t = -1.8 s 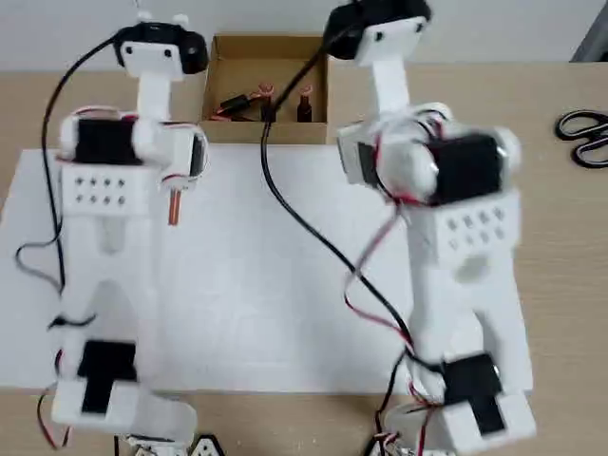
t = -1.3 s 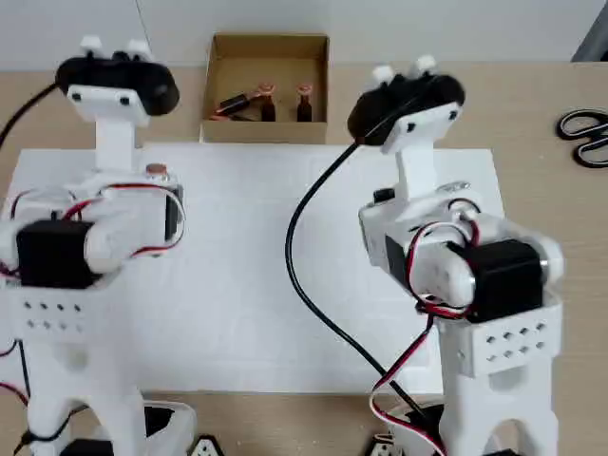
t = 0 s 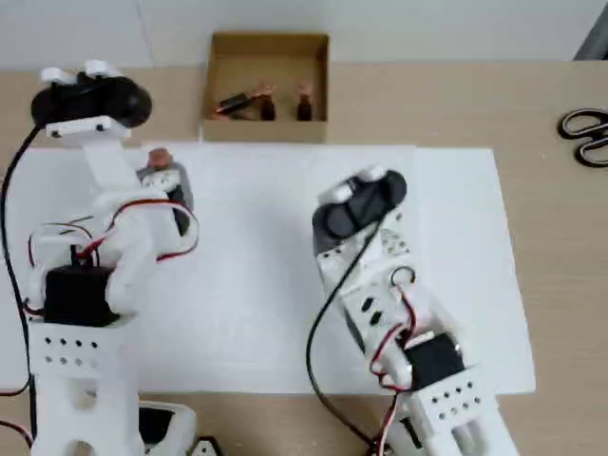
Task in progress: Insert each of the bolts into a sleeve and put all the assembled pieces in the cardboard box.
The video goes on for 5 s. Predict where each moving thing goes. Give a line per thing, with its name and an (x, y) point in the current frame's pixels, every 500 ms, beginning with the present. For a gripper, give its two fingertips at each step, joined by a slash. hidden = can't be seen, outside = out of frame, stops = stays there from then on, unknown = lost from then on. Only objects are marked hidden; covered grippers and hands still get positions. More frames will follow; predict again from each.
copper bolt: (162, 171) (197, 167) (230, 166) (256, 181) (278, 195) (281, 204) (284, 216) (287, 234) (289, 244) (290, 254) (289, 262)
black sleeve: (328, 228) (318, 241) (309, 252) (305, 255) (302, 258) (300, 260) (291, 263) stops
left gripper: (153, 165)/(171, 162) (189, 161)/(207, 157) (223, 160)/(241, 156) (248, 174)/(267, 171) (270, 187)/(289, 185) (273, 195)/(292, 193) (275, 208)/(294, 207) (279, 226)/(298, 227) (280, 236)/(299, 239) (278, 249)/(304, 266) (230, 240)/(276, 262)
right gripper: (315, 230)/(336, 219) (303, 240)/(325, 230) (292, 249)/(315, 239) (290, 253)/(310, 242) (288, 257)/(306, 244) (286, 259)/(305, 246) (280, 260)/(300, 250) (279, 260)/(300, 250) (278, 260)/(300, 250) stops

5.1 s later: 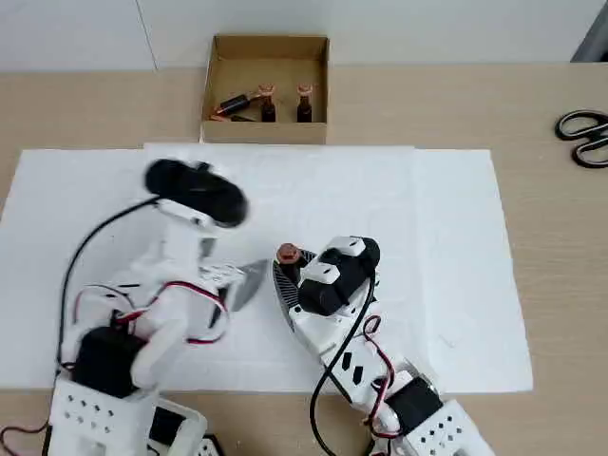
copper bolt: (289, 263) (314, 266) (300, 177) (268, 119) (241, 74) (237, 81) (233, 89) (231, 93) hidden hidden (244, 98)
black sleeve: (289, 268) (314, 270) (301, 181) (268, 123) (241, 78) (237, 85) (233, 93) (231, 98) hidden hidden (234, 100)
copper bolt with black sleeve: (268, 105) (268, 105) (268, 105) hidden hidden hidden hidden hidden hidden (297, 100) hidden
left gripper: (219, 237)/(269, 259) (158, 234)/(215, 241) (158, 234)/(215, 241) (134, 244)/(192, 245) (116, 252)/(174, 248) (117, 253)/(175, 250) (117, 255)/(175, 251) (118, 256)/(176, 252) (118, 256)/(176, 252) (115, 252)/(173, 248) (108, 243)/(166, 238)
right gripper: (274, 262)/(298, 250) (303, 268)/(324, 257) (286, 183)/(309, 172) (255, 122)/(278, 113) (230, 74)/(252, 66) (225, 77)/(248, 71) (220, 81)/(244, 76) (216, 79)/(248, 74) (216, 65)/(253, 57) (230, 56)/(273, 45) (264, 53)/(313, 38)

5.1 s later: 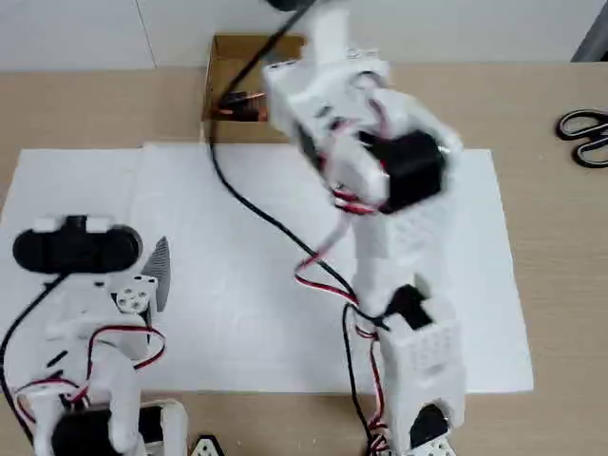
left gripper: (106, 241)/(164, 237) (139, 235)/(189, 233) (190, 240)/(231, 244) (198, 249)/(234, 255) (200, 256)/(236, 264) (200, 259)/(236, 269) stops
right gripper: (271, 52)/(321, 36) (410, 11)/(471, 8) (437, 145)/(494, 142) (415, 208)/(465, 207) (401, 244)/(447, 244) (396, 256)/(440, 255) (394, 269)/(436, 266) (394, 276)/(435, 273) stops

